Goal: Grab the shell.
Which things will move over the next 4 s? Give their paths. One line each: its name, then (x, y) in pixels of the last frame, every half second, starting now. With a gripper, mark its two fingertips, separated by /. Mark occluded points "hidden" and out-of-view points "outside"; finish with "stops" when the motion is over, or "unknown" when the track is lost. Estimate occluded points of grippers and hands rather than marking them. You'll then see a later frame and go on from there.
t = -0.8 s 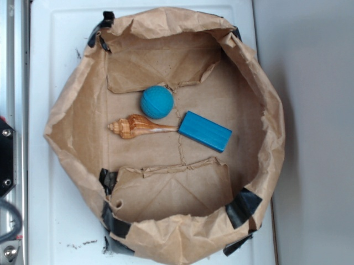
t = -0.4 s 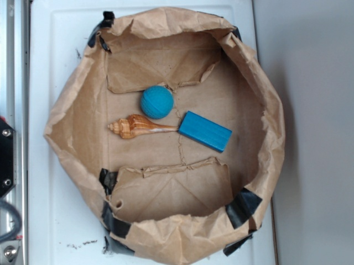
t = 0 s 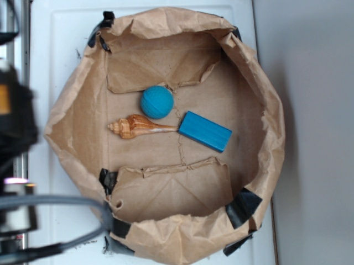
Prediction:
robot gripper: (7, 102)/(19, 190) (20, 98)/(33, 184) (97, 78)/(110, 153) (139, 81)/(152, 145) (138, 96)/(148, 157) (136, 105)/(145, 157) (133, 109)/(140, 151) (128, 113)/(134, 146) (126, 115)/(131, 142)

